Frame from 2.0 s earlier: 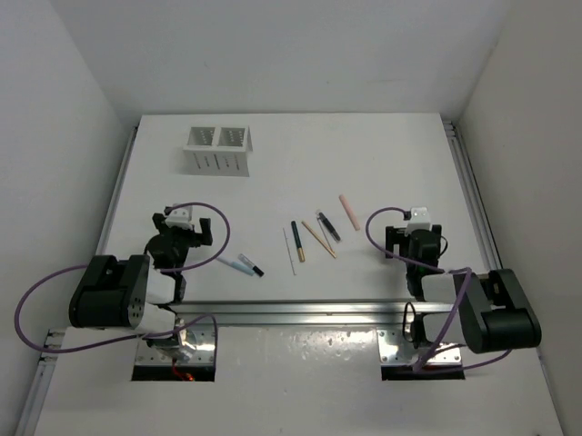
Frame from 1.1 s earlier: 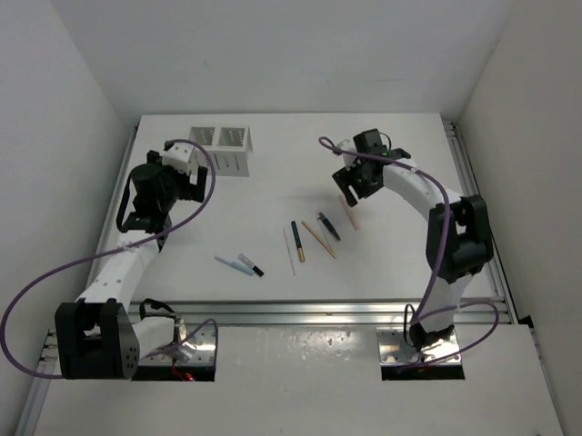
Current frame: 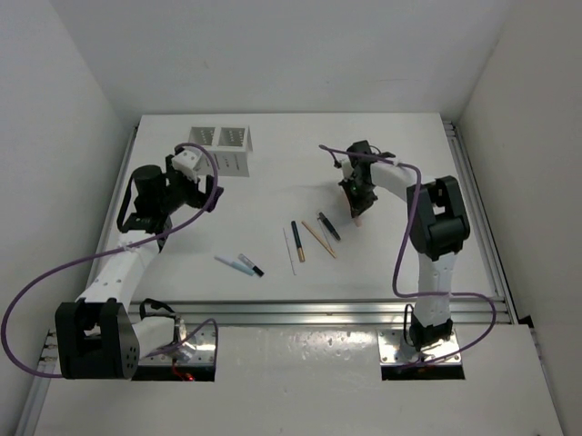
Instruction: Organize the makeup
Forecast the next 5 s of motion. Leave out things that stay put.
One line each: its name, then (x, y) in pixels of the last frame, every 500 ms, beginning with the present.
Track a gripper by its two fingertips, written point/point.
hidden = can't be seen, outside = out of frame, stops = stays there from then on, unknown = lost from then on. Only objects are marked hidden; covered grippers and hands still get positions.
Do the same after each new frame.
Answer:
peach pink makeup tube: (352, 210) (285, 185) (253, 181) (249, 185) (228, 161) (192, 129) hidden (206, 143) (208, 144) (208, 144) hidden
black mascara tube: (329, 226) (329, 226) (329, 226) (329, 226) (329, 226) (329, 226) (329, 226) (329, 226) (330, 226) (331, 218) (309, 183)
robot's left gripper: (199, 174)/(224, 188) (236, 167)/(249, 189) (243, 170)/(250, 186) (249, 176)/(249, 176) (235, 159)/(237, 160) (196, 102)/(198, 103) (196, 115)/(205, 118) (184, 109)/(204, 114) (184, 126)/(203, 134) (186, 134)/(206, 143) (226, 144)/(238, 159)
robot's right gripper: (355, 215)/(356, 214) (280, 175)/(281, 173) (257, 187)/(258, 186) (250, 194)/(251, 192) (253, 201)/(267, 175) (296, 191)/(319, 174) (316, 200)/(334, 191) (324, 215)/(336, 210) (329, 231)/(339, 227) (340, 232)/(342, 232) (310, 190)/(312, 189)

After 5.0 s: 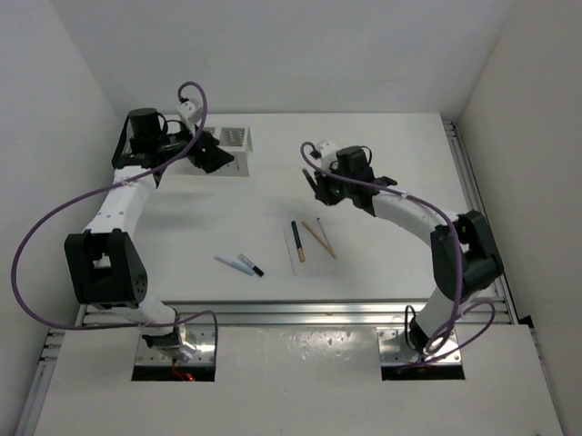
black mascara tube: (312, 184) (252, 166) (248, 165) (206, 117) (198, 130) hidden hidden hidden hidden hidden hidden
small white brush with dark tip: (326, 235) (326, 235) (326, 235) (326, 235) (326, 235) (326, 235) (326, 235) (330, 234) (312, 189) (263, 124) (237, 114)
robot's left gripper: (221, 142)/(235, 157) (250, 154)/(255, 171) (255, 160)/(256, 163) (210, 108)/(214, 111) (199, 119)/(203, 121) (187, 126)/(203, 133) (201, 135)/(212, 150) (207, 159)/(217, 173) (207, 159)/(217, 173) (204, 165)/(214, 179) (205, 155)/(217, 168)
robot's right gripper: (317, 196)/(319, 194) (258, 181)/(260, 178) (254, 181)/(257, 176) (273, 193)/(294, 173) (311, 209)/(328, 198) (321, 219)/(332, 212) (320, 223)/(329, 219) (323, 221)/(325, 220) (318, 197)/(318, 196) (257, 84)/(258, 83) (232, 93)/(233, 92)

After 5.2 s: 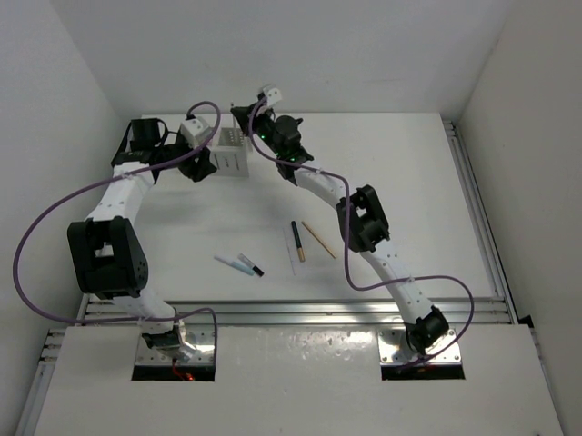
small white brush with dark tip: (234, 123) hidden (230, 141) stops
gold makeup pencil: (319, 239) (319, 239) (319, 239) (319, 239) (319, 239) (320, 237) (312, 210) (258, 105) (235, 105) (234, 126) (239, 143)
robot's left gripper: (205, 155)/(217, 169) (205, 161)/(216, 174) (203, 160)/(215, 173) (203, 174)/(215, 187) (202, 179)/(214, 193) (201, 182)/(214, 196) (199, 182)/(212, 195) (196, 182)/(210, 195) (195, 187)/(208, 201) stops
robot's right gripper: (233, 109)/(233, 108) (227, 129)/(239, 123) (237, 146)/(260, 132) (294, 207)/(300, 203) (309, 231)/(316, 227) (312, 228)/(315, 226) (315, 214)/(315, 214) (264, 93)/(265, 93) (235, 98)/(235, 98) (229, 126)/(237, 123) (224, 144)/(248, 128)

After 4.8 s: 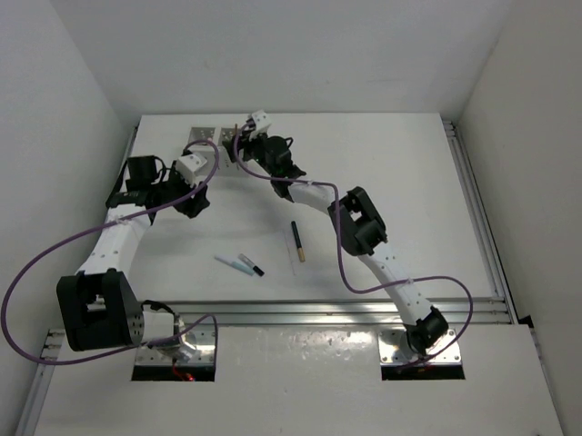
dark green pen with gold end: (297, 241) (297, 241) (297, 241) (299, 241) (298, 217) (250, 174) (234, 181) (219, 171) (194, 136) (191, 128) hidden
robot's left gripper: (195, 189)/(209, 203) (196, 190)/(210, 203) (199, 192)/(213, 205) (203, 195)/(216, 209) (203, 195)/(216, 208) (222, 168)/(233, 188) (227, 169)/(233, 178) (227, 170)/(229, 172) (195, 119)/(199, 120) (196, 110)/(199, 111) (197, 124)/(211, 132)
robot's right gripper: (223, 141)/(242, 132) (240, 167)/(264, 146) (294, 242)/(303, 235) (300, 254)/(308, 250) (318, 238)/(319, 238) (254, 186)/(255, 184) (231, 195)/(232, 194) (227, 204)/(241, 183) (261, 199)/(286, 185) (277, 222)/(298, 210) (280, 228)/(298, 219)

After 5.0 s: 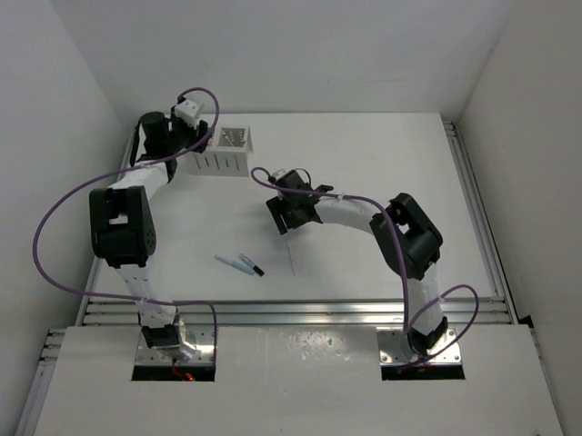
long thin white pencil: (289, 251) (289, 251) (293, 249) (262, 160) (240, 89) (244, 128) (241, 138) hidden (240, 139) stops
robot's left gripper: (196, 124)/(211, 133) (187, 120)/(204, 127) (176, 122)/(194, 128) (169, 126)/(188, 132) (170, 139)/(188, 145) (173, 146)/(191, 152) (212, 179)/(217, 198) (255, 234)/(249, 248) (267, 264)/(256, 277) (272, 265)/(265, 276) (267, 272)/(261, 283)
robot's right gripper: (281, 228)/(298, 220) (283, 235)/(294, 230) (287, 234)/(288, 234) (245, 123)/(246, 123) (243, 76)/(244, 76) (240, 115)/(245, 114) (231, 131)/(258, 121) (317, 138)/(345, 137) (345, 201)/(372, 201) (346, 209)/(373, 208) (350, 211)/(377, 211)

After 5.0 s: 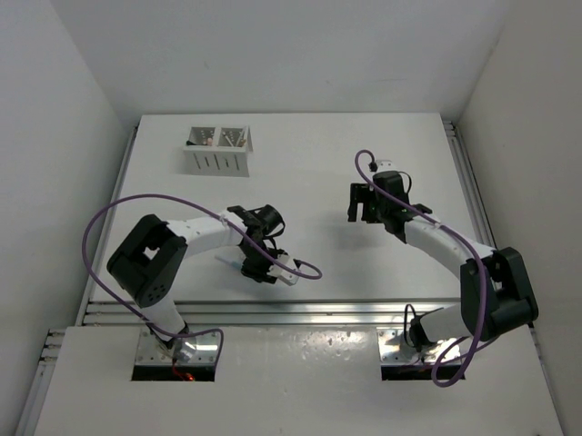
clear tube with black cap: (251, 265) (251, 265) (251, 265) hidden hidden hidden (205, 128) (200, 137) hidden (202, 141) (202, 141)
robot's left gripper: (267, 272)/(261, 283) (266, 272)/(262, 279) (265, 271)/(262, 277) (268, 267)/(267, 270) (279, 208)/(279, 210) (208, 110)/(210, 111) (204, 109)/(205, 110) (197, 108)/(208, 116) (231, 163)/(232, 184) (243, 254)/(238, 270) (241, 262)/(237, 274)
robot's right gripper: (350, 211)/(377, 211) (351, 211)/(378, 211) (353, 210)/(380, 210) (353, 211)/(380, 211) (353, 211)/(380, 211) (344, 201)/(370, 201) (333, 187)/(359, 186) (331, 193)/(358, 190) (331, 202)/(359, 196) (337, 220)/(364, 212) (339, 225)/(367, 216)

